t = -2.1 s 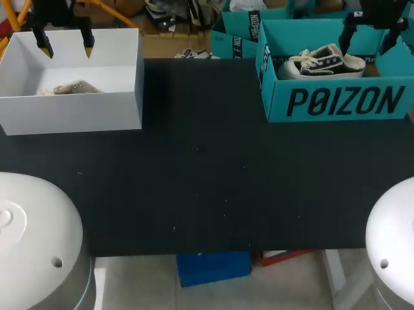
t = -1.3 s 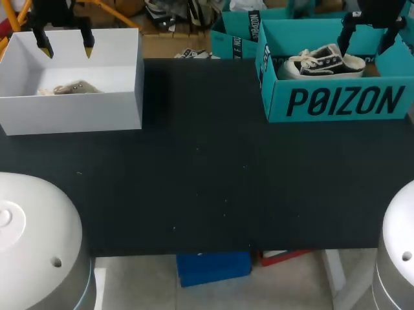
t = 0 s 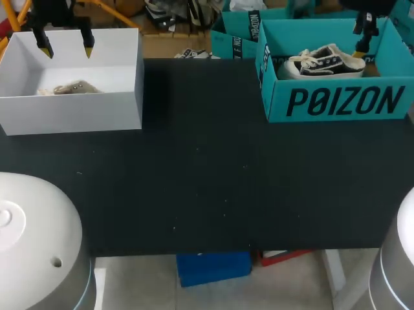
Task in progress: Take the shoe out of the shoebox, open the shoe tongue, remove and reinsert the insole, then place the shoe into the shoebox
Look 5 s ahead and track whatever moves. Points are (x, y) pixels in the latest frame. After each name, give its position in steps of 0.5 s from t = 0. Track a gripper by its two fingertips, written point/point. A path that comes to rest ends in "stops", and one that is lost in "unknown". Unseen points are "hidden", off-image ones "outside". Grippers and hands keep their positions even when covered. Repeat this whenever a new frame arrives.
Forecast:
robot's right gripper: (355, 57)/(356, 36) (353, 58)/(348, 36) (344, 59)/(335, 39) (340, 58)/(334, 45) (336, 60)/(332, 51) (335, 62)/(331, 54) (334, 71)/(330, 63) (335, 78)/(331, 70) (333, 79)/(332, 75) (329, 76)/(329, 75) (334, 62)/(334, 62)

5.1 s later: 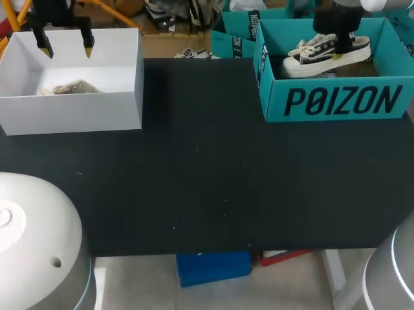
black canvas sneaker: (326, 56) (329, 43) (331, 30) (311, 33) (258, 61) (231, 94) (212, 128) (211, 140) (211, 149) (212, 152) (212, 152)
robot's right gripper: (335, 59)/(335, 59) (338, 44)/(338, 43) (344, 25)/(344, 24) (324, 26)/(324, 26) (264, 61)/(264, 61) (232, 103)/(232, 102) (218, 132)/(218, 132) (218, 148)/(218, 148) (219, 155)/(219, 155) (220, 162)/(220, 162) (221, 169)/(220, 162)

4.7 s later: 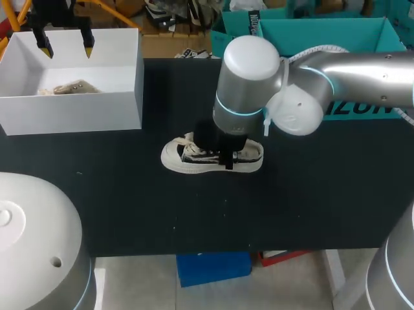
robot's right gripper: (221, 165)/(221, 165) (220, 168)/(220, 153) (230, 156)/(228, 129) (243, 151)/(238, 122) (248, 150)/(242, 121) (248, 150)/(242, 121) (248, 150)/(242, 121) (245, 155)/(239, 127) (250, 162)/(250, 134) (254, 163)/(255, 137) (252, 166)/(252, 141)

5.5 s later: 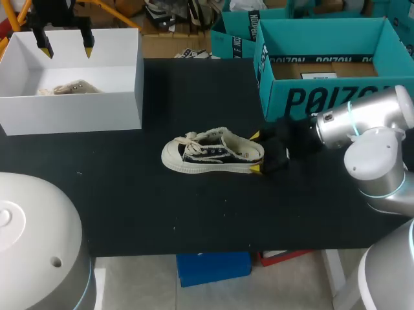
robot's left gripper: (53, 55)/(87, 56) (53, 55)/(87, 56) (53, 56)/(87, 56) (76, 64)/(111, 66) (117, 86)/(152, 91) (131, 90)/(165, 97) (133, 93)/(167, 99) (166, 112)/(199, 119) (187, 122)/(219, 131) (199, 133)/(229, 142) (201, 141)/(229, 151)

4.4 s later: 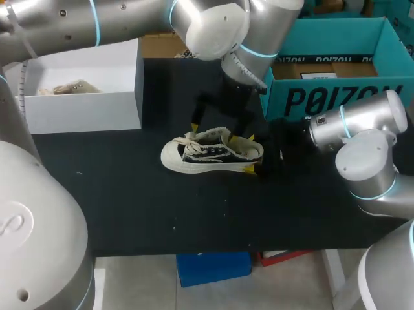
robot's left gripper: (196, 131)/(227, 140) (201, 140)/(230, 150) (208, 144)/(223, 150) (216, 144)/(217, 144) (215, 135)/(216, 135) (205, 127)/(205, 127) (189, 128)/(189, 128) (176, 134)/(177, 134) (169, 134)/(180, 135) (163, 117)/(194, 121) (182, 105)/(206, 117)

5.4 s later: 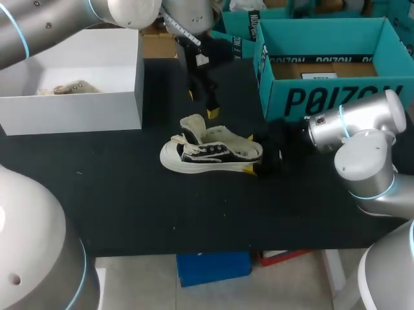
robot's left gripper: (199, 103)/(214, 117) (207, 111)/(208, 118) (208, 114)/(208, 114) (213, 115)/(213, 115) (217, 127)/(217, 127) (219, 139)/(219, 139) (220, 150)/(220, 150) (218, 155)/(218, 155) (220, 161)/(220, 161) (219, 165)/(219, 165) (220, 166)/(220, 166)

